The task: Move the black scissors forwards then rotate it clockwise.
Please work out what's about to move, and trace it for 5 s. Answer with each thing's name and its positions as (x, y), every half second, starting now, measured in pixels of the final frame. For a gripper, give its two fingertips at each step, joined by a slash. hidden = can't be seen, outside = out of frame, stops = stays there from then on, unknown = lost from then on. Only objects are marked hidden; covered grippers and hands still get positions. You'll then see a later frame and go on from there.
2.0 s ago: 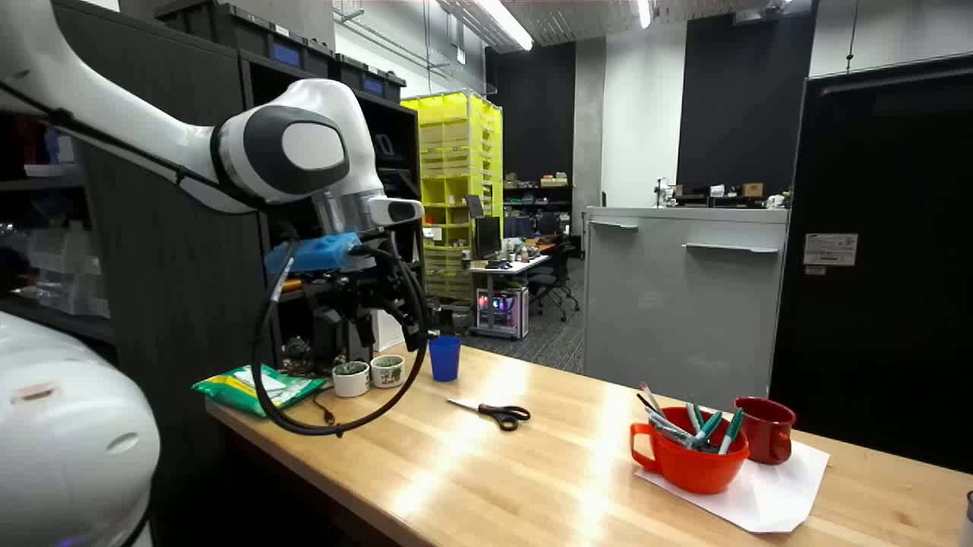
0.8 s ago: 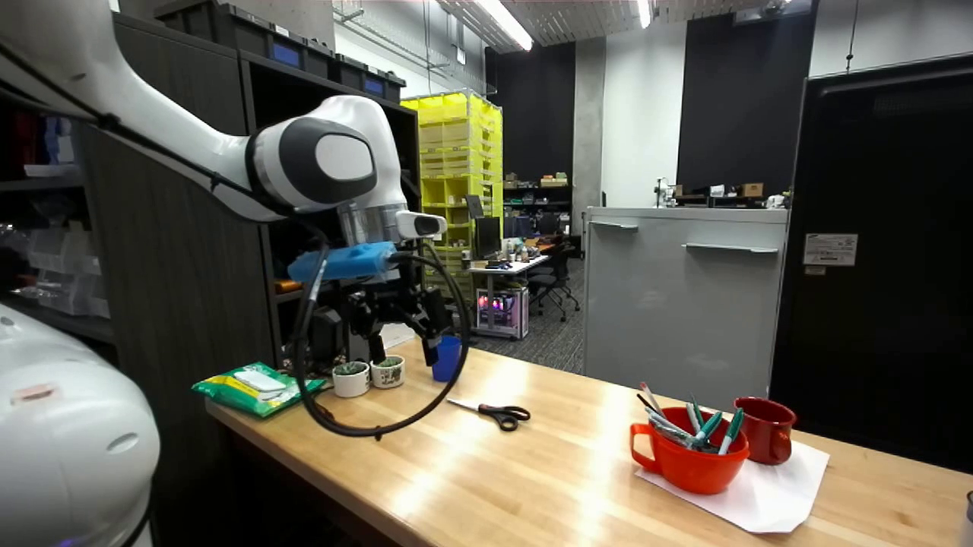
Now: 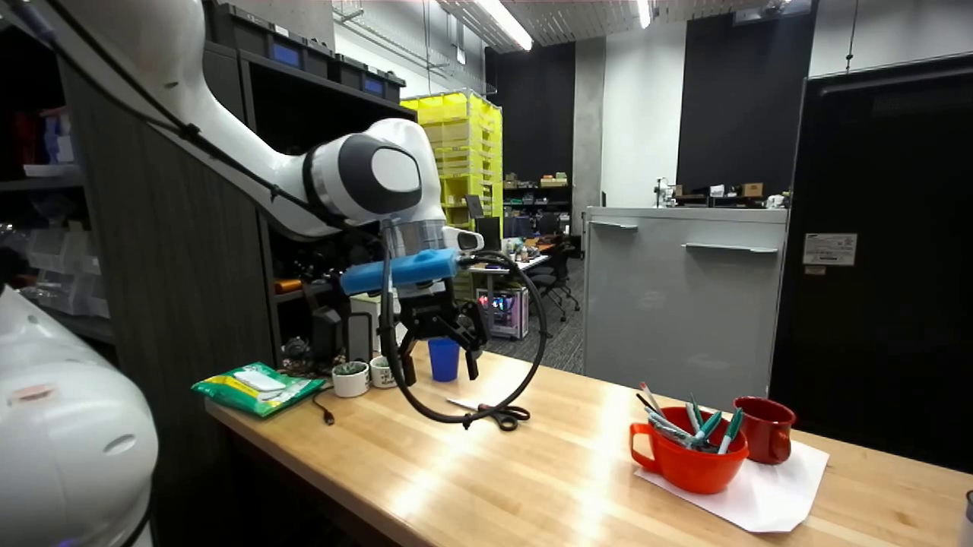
gripper: (474, 380)/(416, 386) (492, 374)/(434, 384) (526, 355)/(477, 370) (516, 354)/(475, 366) (518, 354)/(478, 367) (508, 359)/(481, 373) (501, 374)/(485, 388) (495, 385)/(480, 398) (488, 394)/(473, 407) (488, 404)/(473, 417) (487, 409)/(480, 415)

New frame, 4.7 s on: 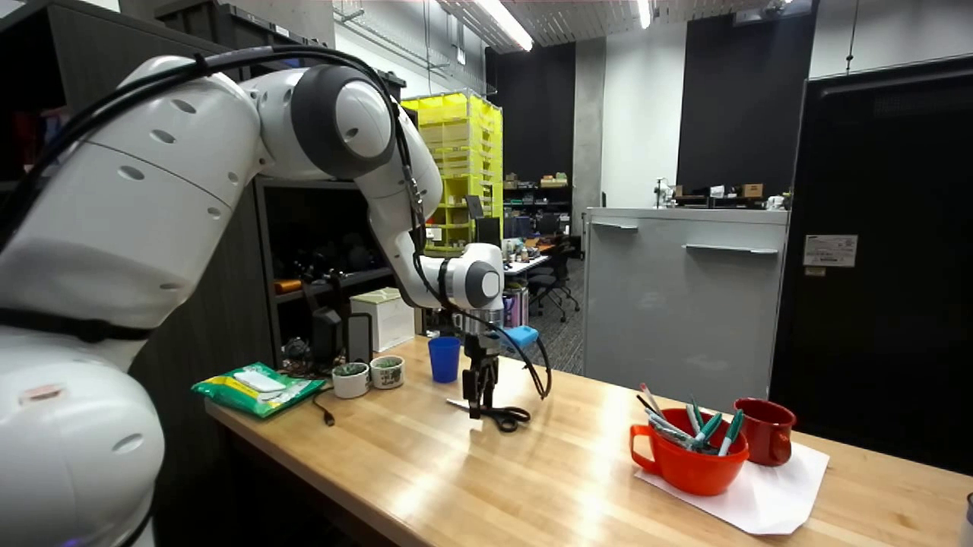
black scissors: (496, 413) (494, 415) (499, 399) (504, 382) (522, 386) (538, 422) (565, 454) (574, 466) (576, 473) (577, 479) (552, 464)
gripper: (488, 406)/(476, 417) (485, 411)/(482, 414) (488, 407)/(485, 410) (494, 379)/(490, 382) (510, 380)/(505, 382) (524, 415)/(516, 417) (551, 453)/(543, 457) (562, 469)/(556, 474) (576, 480)/(571, 485) (569, 475)/(564, 481) (543, 458)/(536, 462)

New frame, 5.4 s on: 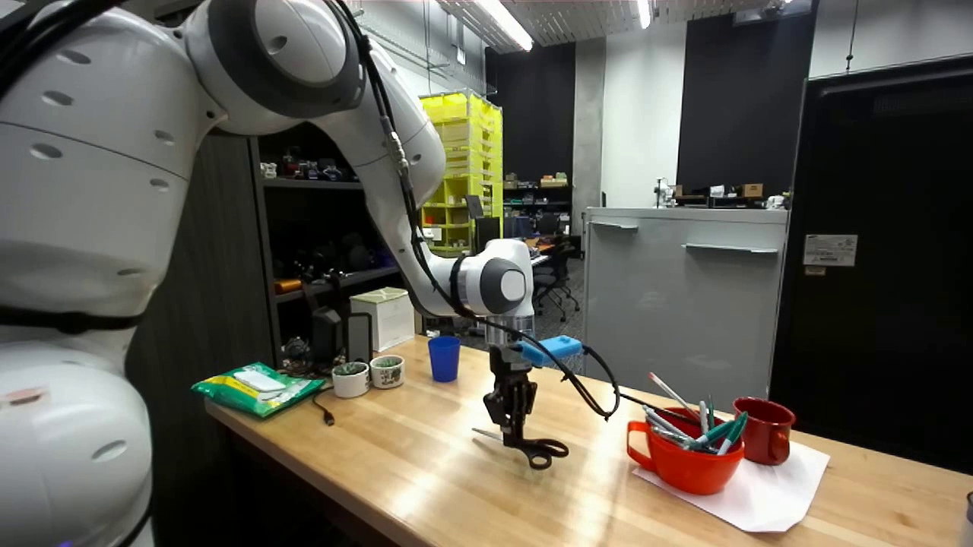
black scissors: (526, 448) (516, 445) (514, 453) (513, 462) (512, 469) stops
gripper: (518, 442)/(511, 446) (507, 441)/(500, 444) (504, 443)/(497, 447) (501, 455)/(494, 459) (503, 462)/(494, 465) (504, 448)/(480, 456) (497, 407)/(468, 419) (479, 396)/(449, 406) (477, 391)/(447, 402) (482, 398)/(445, 414) (468, 436)/(421, 449)

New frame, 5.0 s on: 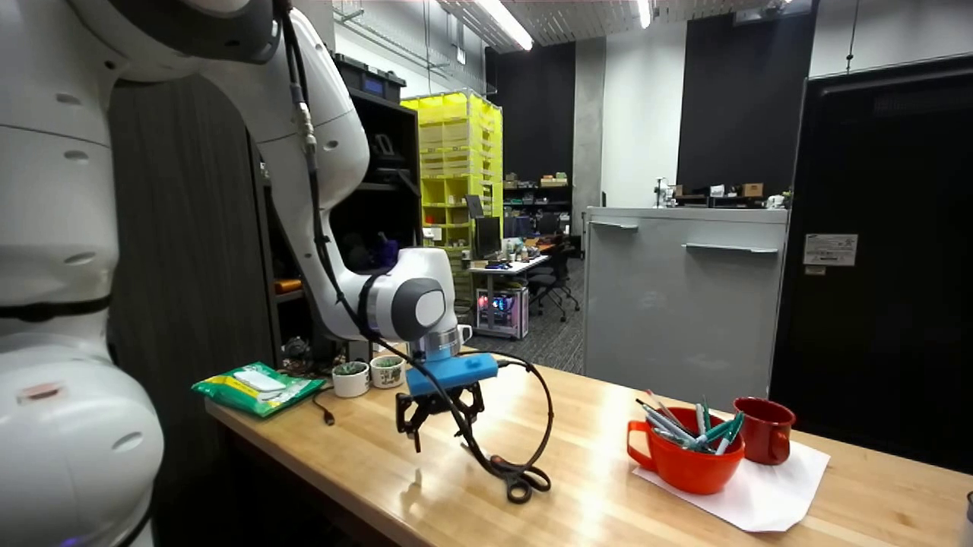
gripper: (468, 436)/(421, 449) (466, 441)/(417, 451) (462, 446)/(411, 455) (450, 459)/(418, 465) (435, 470)/(432, 470) (437, 469)/(436, 470) (438, 469)/(438, 469) (440, 467)/(440, 467) (444, 463)/(444, 463) stops

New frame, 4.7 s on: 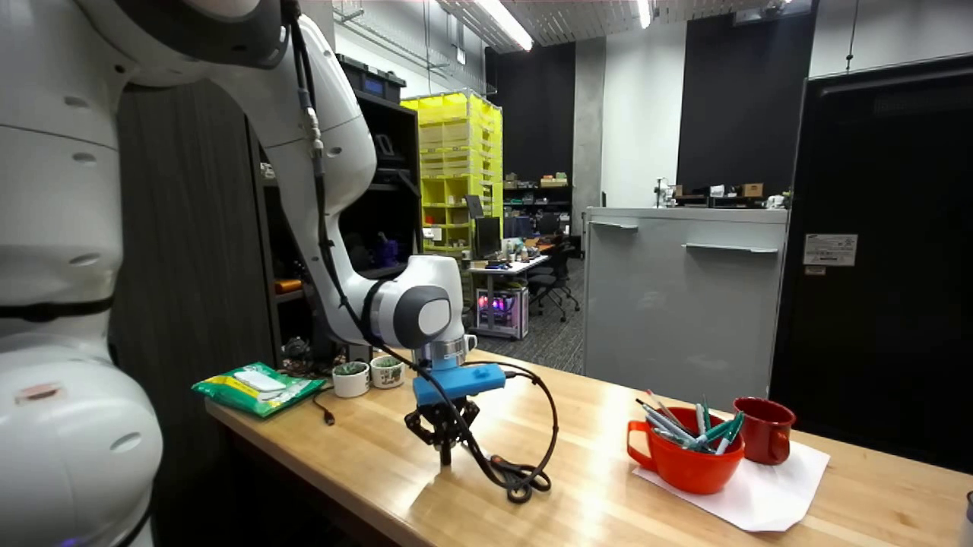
black scissors: (511, 473) (511, 473) (511, 473) (508, 474) (503, 474) (502, 474) (501, 474) (497, 474) stops
gripper: (447, 461)/(446, 461) (447, 461)/(447, 461) (461, 453)/(461, 453) (472, 447)/(471, 447) (477, 444)/(476, 444) (478, 443)/(477, 443) (481, 442)/(480, 442) (488, 440)/(487, 440) (494, 438)/(494, 439) (499, 437)/(498, 437) (502, 437)/(501, 437)

